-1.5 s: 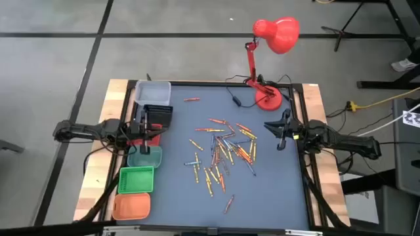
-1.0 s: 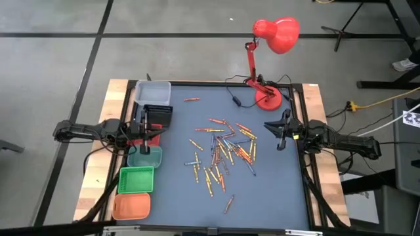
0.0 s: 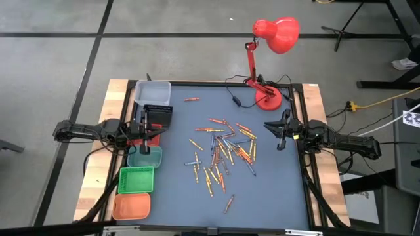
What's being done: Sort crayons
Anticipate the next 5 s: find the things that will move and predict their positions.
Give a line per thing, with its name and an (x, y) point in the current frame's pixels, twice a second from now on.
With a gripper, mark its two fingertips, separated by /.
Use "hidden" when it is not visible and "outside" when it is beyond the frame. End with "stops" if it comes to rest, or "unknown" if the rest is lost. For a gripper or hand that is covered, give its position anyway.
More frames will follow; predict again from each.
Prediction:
robot's left gripper: (165, 131)/(165, 131) (165, 131)/(165, 131) (163, 125)/(163, 125) (163, 125)/(163, 125) (163, 125)/(163, 125) (163, 125)/(163, 125) (163, 125)/(163, 125) (163, 125)/(163, 125) (163, 126)/(163, 126) (165, 126)/(165, 126) (170, 119)/(171, 123)
robot's right gripper: (264, 126)/(264, 124) (266, 123)/(267, 118) (262, 116)/(265, 109) (241, 116)/(245, 109) (233, 120)/(237, 114) (235, 125)/(239, 120) (238, 126)/(241, 121) (239, 125)/(240, 123) (239, 124)/(239, 124) (233, 120)/(233, 119) (214, 112)/(214, 112)

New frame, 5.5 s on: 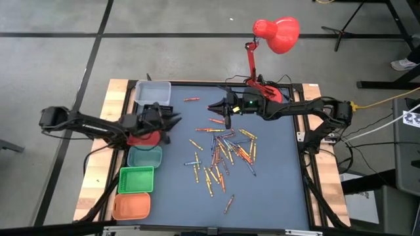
orange-red crayon: (211, 108) (211, 105) (211, 104) (210, 104) (210, 104) (209, 105) (209, 105) (207, 104) (201, 102) hidden hidden
robot's left gripper: (182, 114)/(183, 118) (203, 112)/(205, 116) (211, 107)/(213, 111) (212, 107)/(214, 111) (212, 107)/(213, 111) (213, 106)/(214, 110) (213, 106)/(214, 109) (213, 107)/(213, 108) (203, 101)/(203, 102) (166, 86)/(167, 86) (158, 84)/(158, 84)
robot's right gripper: (208, 108)/(208, 107) (208, 105)/(208, 104) (207, 104)/(207, 104) (207, 104)/(207, 103) (207, 105)/(207, 104) (207, 105)/(207, 104) (207, 105)/(207, 104) (207, 105)/(207, 104) (210, 107)/(212, 101) (222, 122)/(223, 116) (222, 122)/(224, 117)

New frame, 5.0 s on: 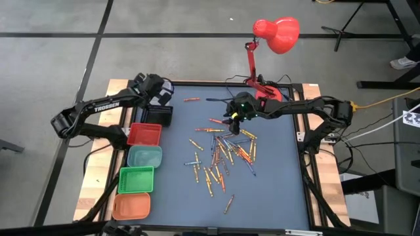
orange-red crayon: (192, 99) (192, 99) (192, 99) hidden hidden hidden hidden hidden hidden (165, 93) (159, 90)
robot's left gripper: (158, 84)/(158, 84) (163, 85)/(165, 87) (189, 82)/(191, 84) (201, 88)/(202, 90) (196, 99)/(196, 101) (194, 100)/(194, 102) (194, 101)/(194, 101) (193, 97)/(193, 97) (178, 98)/(178, 98) (167, 93)/(167, 93) (156, 89)/(156, 89)
robot's right gripper: (222, 122)/(224, 117) (224, 124)/(226, 118) (224, 124)/(226, 119) (225, 124)/(226, 119) (225, 125)/(227, 119) (225, 126)/(227, 121) (234, 132)/(235, 127) (238, 137)/(240, 131) (241, 140)/(242, 134) (241, 140)/(242, 134) (244, 140)/(246, 134)

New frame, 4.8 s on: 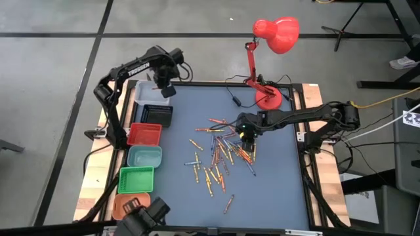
orange-red crayon: (159, 88) (158, 92) (157, 96) (156, 98) hidden hidden hidden hidden hidden hidden hidden
yellow crayon: hidden hidden hidden hidden hidden hidden (244, 132) (236, 129) (226, 124) (217, 120) (216, 121)
robot's left gripper: (161, 88)/(161, 88) (153, 92)/(154, 94) (160, 92)/(161, 94) (160, 92)/(162, 94) (165, 92)/(167, 94) (169, 91)/(170, 93) (187, 100)/(188, 102) (200, 106)/(200, 109) (209, 113)/(209, 116) (216, 117)/(215, 120) (218, 119)/(217, 122)
robot's right gripper: (242, 140)/(243, 134) (251, 135)/(252, 129) (251, 135)/(253, 128) (251, 137)/(253, 131) (252, 138)/(253, 132) (252, 136)/(252, 135) (250, 135)/(250, 134) (234, 128)/(234, 127) (220, 120)/(220, 119) stops

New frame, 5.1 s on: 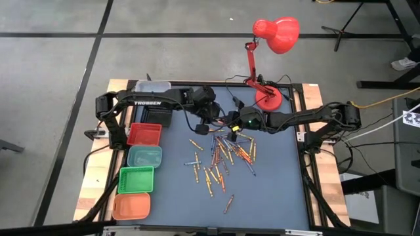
robot's left gripper: (218, 119)/(217, 122) (218, 120)/(218, 120) (217, 119)/(217, 119) (199, 119)/(199, 119) (168, 115)/(168, 115) (153, 115)/(153, 115) (152, 116)/(153, 118) (158, 115)/(160, 118) (167, 113)/(168, 116) (188, 120)/(190, 123) (201, 131)/(202, 135)
robot's right gripper: (220, 119)/(220, 118) (220, 119)/(220, 118) (219, 122)/(220, 119) (224, 127)/(226, 121) (228, 129)/(229, 123) (229, 130)/(230, 124) (238, 133)/(239, 128) (244, 137)/(245, 131) (243, 136)/(244, 130) (242, 138)/(243, 133) (243, 136)/(243, 135)

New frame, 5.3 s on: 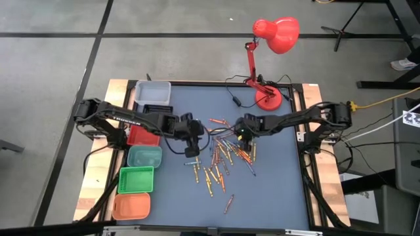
yellow crayon: hidden (227, 134) (215, 136) (213, 136) (211, 136) (210, 136) (210, 136) (210, 136) (202, 134) (178, 126) (163, 120)
robot's left gripper: (201, 136)/(202, 139) (201, 138)/(201, 142) (205, 137)/(205, 141) (207, 134)/(208, 138) (209, 135)/(209, 139) (209, 136)/(209, 139) (209, 137)/(209, 138) (209, 137)/(209, 138) (203, 137)/(203, 137) (163, 133)/(163, 133) (143, 133)/(143, 134)
robot's right gripper: (239, 134)/(239, 134) (224, 131)/(224, 130) (212, 135)/(212, 135) (210, 138)/(210, 137) (210, 137)/(210, 136) (210, 138)/(210, 137) (210, 138)/(210, 137) (211, 138)/(210, 137) (213, 136)/(213, 130) (220, 137)/(220, 131) (220, 137)/(220, 131)

